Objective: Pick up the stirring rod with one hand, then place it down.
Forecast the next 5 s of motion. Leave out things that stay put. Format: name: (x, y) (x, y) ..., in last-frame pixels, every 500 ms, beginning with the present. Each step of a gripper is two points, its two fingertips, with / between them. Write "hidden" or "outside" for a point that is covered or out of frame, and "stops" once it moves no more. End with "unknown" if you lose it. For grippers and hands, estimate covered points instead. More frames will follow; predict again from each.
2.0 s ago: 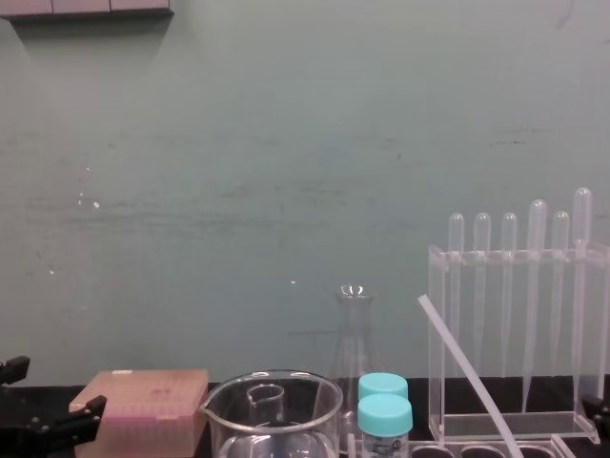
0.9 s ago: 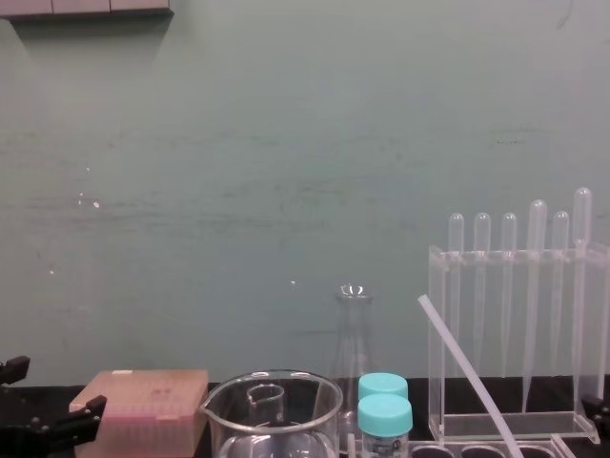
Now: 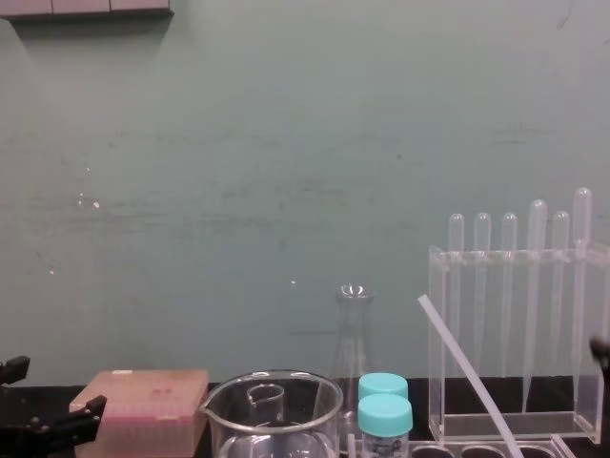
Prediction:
white stirring rod: (492, 406) (492, 406) (492, 406) (492, 406) (492, 406) (492, 406) (493, 405) (499, 383) (512, 331) (525, 280) (525, 277)
right gripper: (595, 347)/(608, 305) (508, 228)/(588, 170) (437, 313)/(498, 273) (425, 367)/(480, 330) (423, 374)/(473, 340) (431, 368)/(466, 344) (443, 361)/(460, 350) (457, 337)/(468, 330) (477, 281)/(489, 274) (497, 224)/(509, 218) (497, 220)/(509, 214)

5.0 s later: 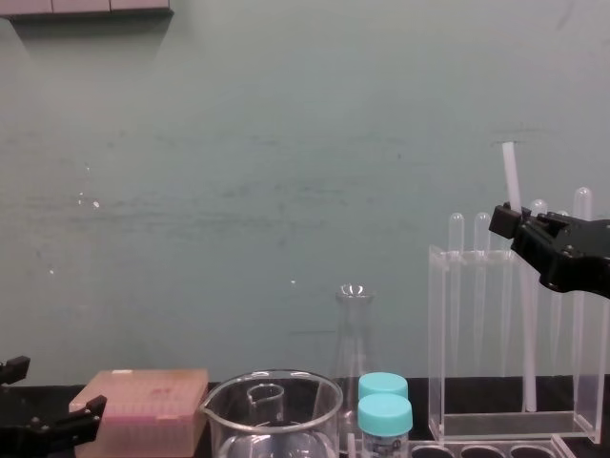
white stirring rod: (525, 277) (525, 274) (525, 274) (525, 274) (525, 274) (525, 274) (525, 274) (525, 274) (525, 274) (525, 280) (524, 296)
right gripper: (497, 220)/(509, 214) (497, 219)/(509, 212) (497, 219)/(509, 212) (497, 219)/(509, 212) (497, 219)/(509, 212) (497, 219)/(509, 212) (497, 219)/(509, 212) (497, 219)/(509, 212) (497, 219)/(509, 212) (495, 224)/(508, 217) (492, 237)/(505, 230)

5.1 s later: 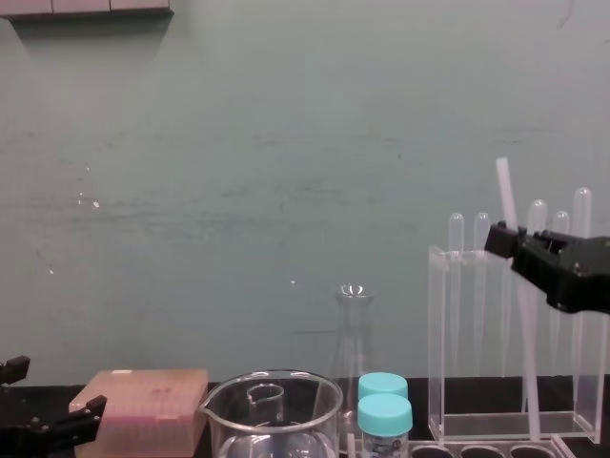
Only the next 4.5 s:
white stirring rod: (524, 299) (507, 343) (500, 389) (498, 395) (493, 402) stops
right gripper: (492, 239)/(504, 233) (472, 287)/(484, 281) (461, 343)/(472, 336) (458, 344)/(471, 334) (448, 348)/(472, 326) (456, 314)/(498, 285) (495, 218)/(555, 195) (564, 277)/(608, 253) (576, 333)/(608, 314) (577, 330)/(608, 311)

